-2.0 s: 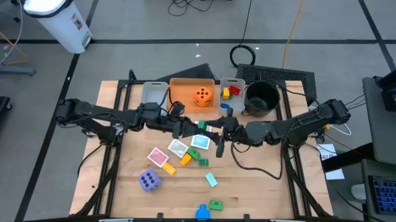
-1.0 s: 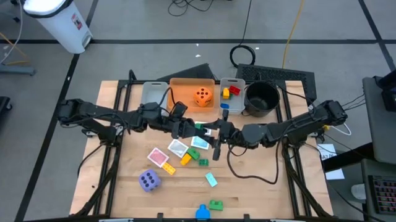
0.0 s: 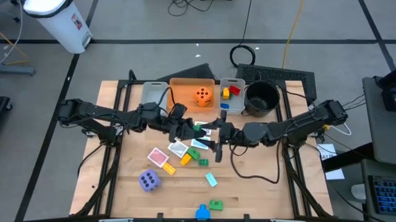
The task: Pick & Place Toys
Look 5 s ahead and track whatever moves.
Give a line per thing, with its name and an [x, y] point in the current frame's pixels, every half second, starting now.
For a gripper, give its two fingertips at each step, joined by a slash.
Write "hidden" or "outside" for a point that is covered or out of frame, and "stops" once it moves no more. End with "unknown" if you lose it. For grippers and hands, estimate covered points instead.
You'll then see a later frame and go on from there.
small green toy brick: [197, 128] [196, 128] [191, 120] hidden hidden hidden hidden hidden [199, 107] [225, 82] [235, 87]
robot's left gripper: [206, 132]/[204, 134] [205, 132]/[203, 135] [196, 122]/[197, 128] [198, 131]/[199, 138] [198, 127]/[199, 134] [200, 126]/[200, 133] [199, 126]/[200, 133] [198, 122]/[199, 134] [183, 111]/[185, 123] [175, 106]/[178, 118] [180, 107]/[184, 118]
robot's right gripper: [196, 141]/[198, 130] [213, 133]/[214, 123] [206, 131]/[207, 126] [196, 131]/[198, 128] [196, 130]/[198, 128] [196, 129]/[198, 127] [197, 128]/[197, 128] [197, 126]/[197, 126] [198, 114]/[198, 113] [225, 78]/[226, 78] [235, 88]/[237, 88]

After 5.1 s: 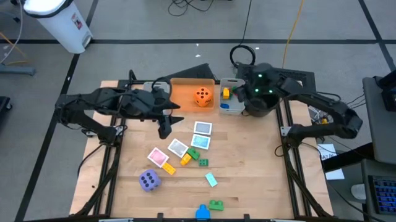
small green toy brick: [235, 89] hidden hidden hidden hidden [233, 105] [233, 105] [233, 105] [233, 105] hidden [233, 105]
robot's left gripper: [181, 107]/[184, 118] [182, 100]/[183, 112] [181, 97]/[180, 107] [181, 98]/[180, 109] [181, 98]/[180, 109] [181, 98]/[180, 109] [180, 103]/[179, 113] [181, 107]/[179, 118] [181, 110]/[179, 121] [181, 114]/[179, 125] [184, 121]/[185, 132]
robot's right gripper: [233, 90]/[235, 90] [232, 85]/[234, 84] [232, 90]/[232, 89] [233, 100]/[233, 98] [234, 101]/[234, 99] [234, 94]/[235, 88] [214, 81]/[215, 75] [234, 82]/[227, 79] [243, 72]/[234, 72] [236, 77]/[228, 76] [202, 131]/[202, 125]

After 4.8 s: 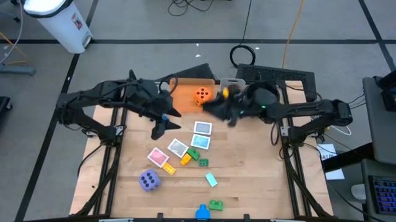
robot's left gripper: [181, 116]/[181, 127] [190, 138]/[192, 149] [183, 149]/[187, 160] [190, 150]/[190, 160] [192, 143]/[192, 153] [191, 151]/[190, 161] [185, 154]/[188, 163] [184, 153]/[188, 162] [182, 156]/[187, 163] [182, 159]/[185, 163] [184, 154]/[187, 159]
robot's right gripper: [203, 109]/[200, 105] [211, 151]/[211, 143] [222, 164]/[222, 157] [220, 166]/[221, 159] [233, 164]/[235, 157] [232, 158]/[234, 151] [232, 158]/[234, 151] [231, 159]/[233, 153] [230, 159]/[233, 153] [230, 159]/[233, 153] [225, 161]/[226, 154]

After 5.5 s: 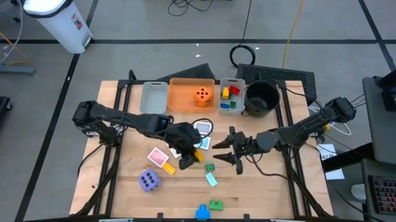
yellow stepped toy brick: [197, 156] [204, 156] [206, 155] [208, 157] [209, 156] [208, 152] [207, 148] [209, 139] [212, 117] [219, 75] hidden
robot's left gripper: [199, 156]/[199, 161] [208, 154]/[207, 158] [209, 153]/[208, 157] [211, 158]/[211, 161] [213, 157]/[212, 160] [214, 153]/[213, 156] [216, 145]/[214, 148] [219, 128]/[216, 130] [206, 97]/[202, 100] [186, 95]/[179, 99] [170, 105]/[162, 109]
robot's right gripper: [213, 156]/[212, 149] [214, 162]/[212, 153] [212, 160]/[211, 151] [212, 161]/[210, 152] [212, 158]/[211, 156] [211, 156]/[211, 155] [211, 154]/[211, 153] [211, 151]/[211, 151] [215, 123]/[216, 122] [220, 75]/[220, 75] [224, 90]/[224, 90]

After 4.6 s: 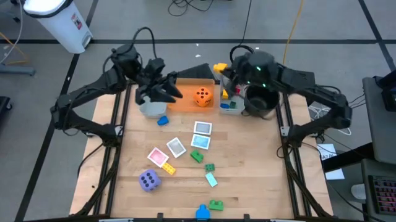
yellow stepped toy brick: [220, 67] hidden hidden hidden hidden [226, 98] stops
robot's left gripper: [181, 97]/[175, 101] [169, 107]/[162, 112] [170, 116]/[164, 122] [174, 110]/[171, 116] [187, 104]/[185, 111] [194, 112]/[192, 118] [194, 112]/[192, 118] [185, 106]/[182, 111] [153, 105]/[150, 111] [157, 125]/[155, 130] [168, 140]/[169, 144]
robot's right gripper: [220, 72]/[220, 72] [225, 93]/[225, 93] [230, 97]/[230, 97] [232, 95]/[232, 95] [233, 100]/[234, 100] [234, 102]/[234, 102] [233, 102]/[234, 99] [229, 84]/[232, 80] [209, 91]/[212, 87] [201, 123]/[201, 119] [201, 149]/[201, 145]

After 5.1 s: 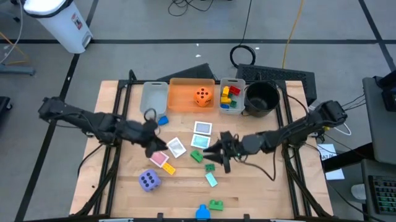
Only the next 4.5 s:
robot's left gripper: [167, 145]/[168, 150] [155, 170]/[158, 174] [136, 174]/[140, 179] [139, 172]/[143, 177] [141, 165]/[147, 173] [151, 150]/[156, 161] [158, 144]/[153, 157] [159, 142]/[154, 155] [159, 144]/[150, 158] [162, 149]/[153, 163]
robot's right gripper: [203, 157]/[203, 152] [212, 174]/[211, 168] [212, 174]/[212, 169] [212, 174]/[212, 169] [212, 174]/[212, 168] [211, 170]/[211, 165] [211, 169]/[211, 164] [210, 167]/[210, 162] [209, 164]/[209, 159] [209, 164]/[210, 159]

